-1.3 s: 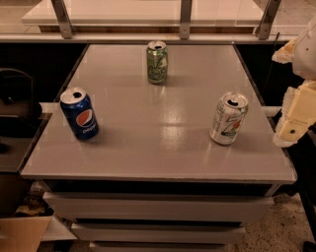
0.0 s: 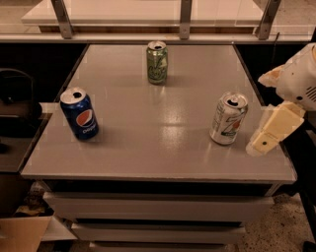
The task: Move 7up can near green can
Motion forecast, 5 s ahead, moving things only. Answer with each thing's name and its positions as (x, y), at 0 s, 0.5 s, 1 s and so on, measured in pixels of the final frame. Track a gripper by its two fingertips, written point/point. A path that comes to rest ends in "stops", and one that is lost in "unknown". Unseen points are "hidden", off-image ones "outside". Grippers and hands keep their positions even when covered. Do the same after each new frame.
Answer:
white 7up can: (229, 119) (229, 119) (229, 119) (228, 119) (228, 116) (230, 108) (232, 97) (227, 86) (213, 69) (199, 58) (189, 58)
robot gripper: (251, 151)/(259, 80) (238, 146)/(252, 83) (228, 137)/(245, 79) (220, 127)/(236, 90) (218, 120)/(233, 90) (220, 110)/(236, 80) (222, 99)/(238, 69) (217, 87)/(233, 58) (202, 70)/(218, 44) (188, 58)/(202, 36) (178, 56)/(192, 37)

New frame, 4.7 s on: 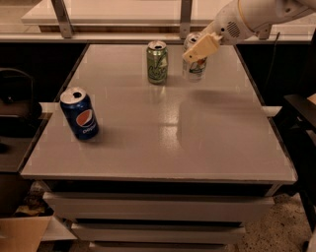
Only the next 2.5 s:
white 7up can: (195, 57) (186, 58) (177, 61) (175, 63) (174, 64) (176, 67)
robot gripper: (184, 57)/(198, 36) (175, 57)/(189, 38) (166, 59)/(180, 40) (164, 61)/(178, 43) (162, 62)/(176, 44) (159, 68)/(176, 46)

